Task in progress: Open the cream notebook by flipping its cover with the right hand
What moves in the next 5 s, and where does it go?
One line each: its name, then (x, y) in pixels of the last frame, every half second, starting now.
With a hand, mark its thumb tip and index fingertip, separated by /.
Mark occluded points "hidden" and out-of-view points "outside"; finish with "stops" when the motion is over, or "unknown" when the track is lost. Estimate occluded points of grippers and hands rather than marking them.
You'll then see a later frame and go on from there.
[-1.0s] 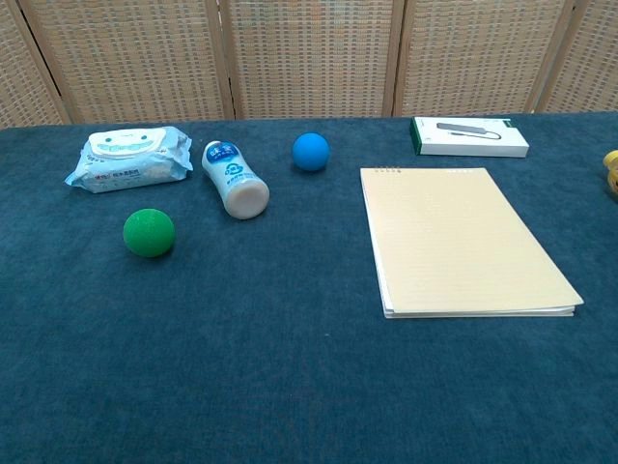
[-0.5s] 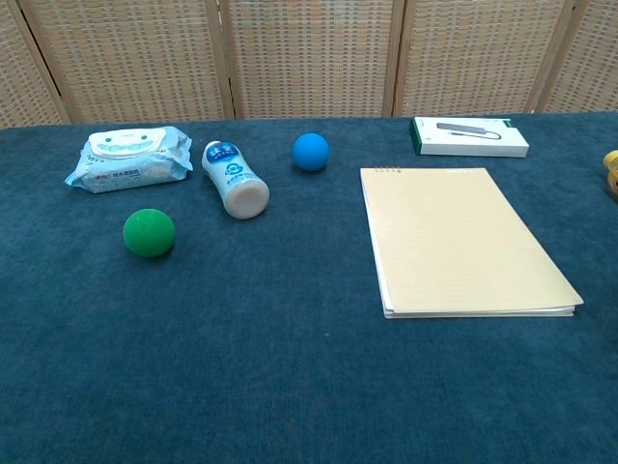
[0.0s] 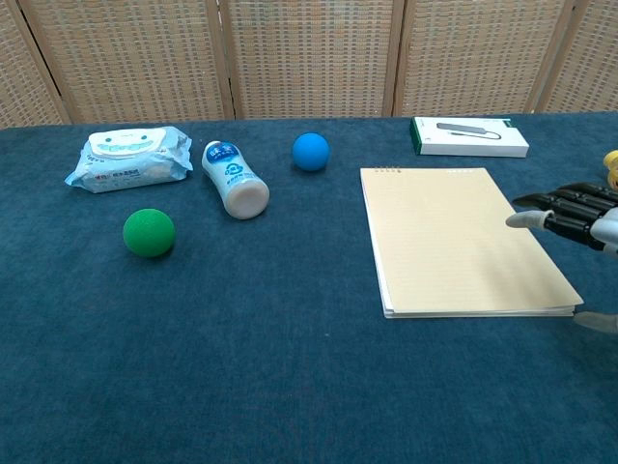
cream spiral notebook: (460, 246) (460, 246) (459, 245) (451, 240) (432, 225) (429, 222) (423, 222) (419, 222) (429, 240) (452, 292) (471, 350)
five-fingered robot hand: (576, 318)/(508, 222) (561, 314)/(496, 235) (556, 313)/(495, 240) (538, 301)/(482, 233) (505, 278)/(455, 214) (485, 252)/(442, 196) (470, 262)/(433, 226) (462, 252)/(448, 232) (478, 250)/(459, 221) (524, 284)/(490, 246) (577, 330)/(538, 300)

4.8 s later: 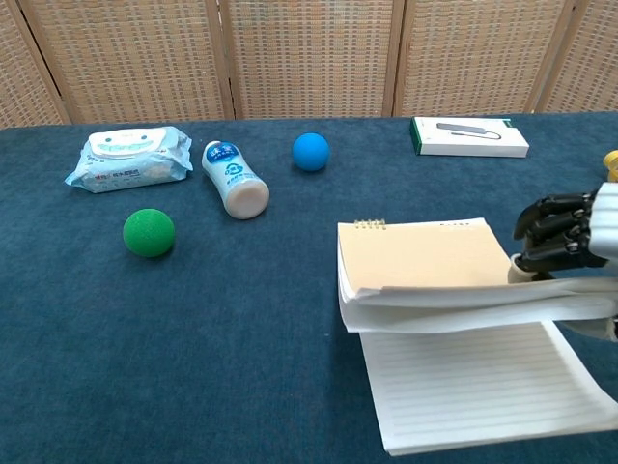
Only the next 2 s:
cream spiral notebook: (466, 336) (478, 369) (455, 291) (430, 281) (420, 304)
five-fingered robot hand: (562, 322)/(515, 283) (601, 342)/(574, 326) (494, 141)/(492, 102) (449, 101)/(446, 76) (445, 164)/(417, 102)

